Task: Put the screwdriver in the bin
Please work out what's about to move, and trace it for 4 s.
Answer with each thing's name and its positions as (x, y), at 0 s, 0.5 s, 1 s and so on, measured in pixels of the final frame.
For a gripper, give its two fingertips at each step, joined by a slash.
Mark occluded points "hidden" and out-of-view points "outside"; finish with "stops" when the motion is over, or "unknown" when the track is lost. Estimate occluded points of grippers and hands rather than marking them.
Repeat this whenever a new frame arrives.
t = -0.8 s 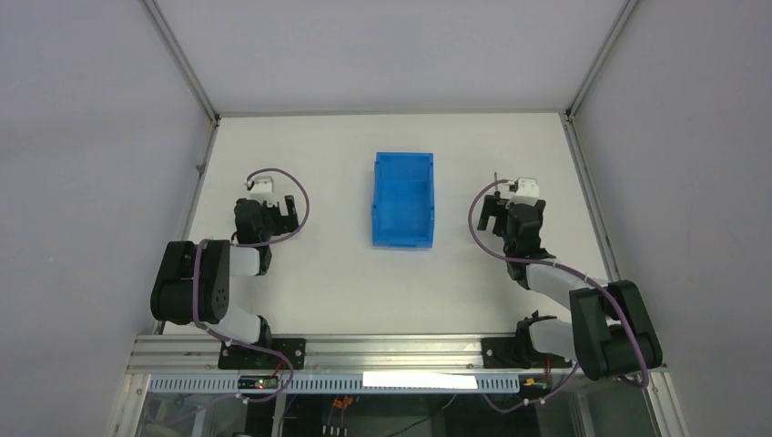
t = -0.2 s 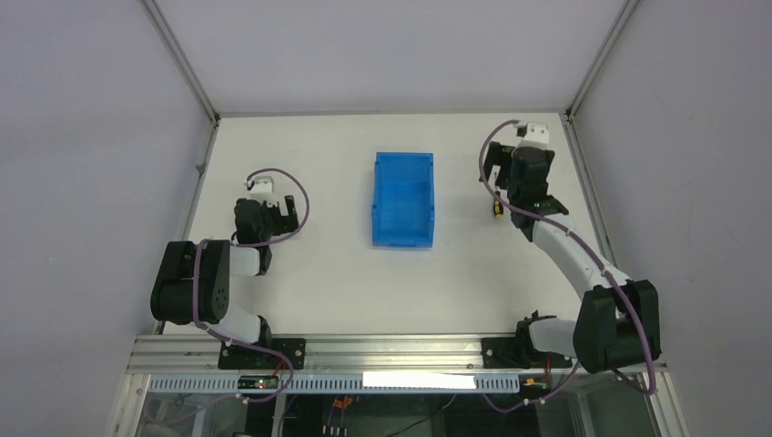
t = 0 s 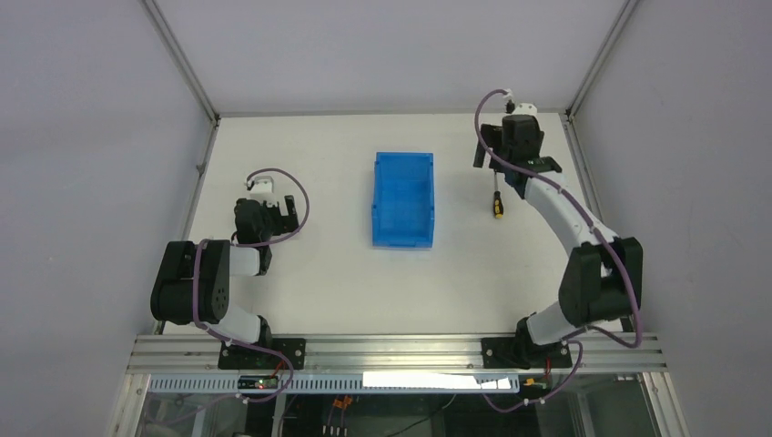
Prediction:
black and yellow screwdriver: (497, 197) (494, 197) (487, 178) (431, 191) (402, 207) stops
right gripper: (476, 167)/(496, 170) (486, 197)/(496, 199) (482, 186)/(491, 186) (430, 200)/(438, 198) (403, 216)/(410, 212) (391, 217)/(409, 212) (394, 193)/(414, 190) (484, 175)/(504, 179) (510, 180)/(531, 187)

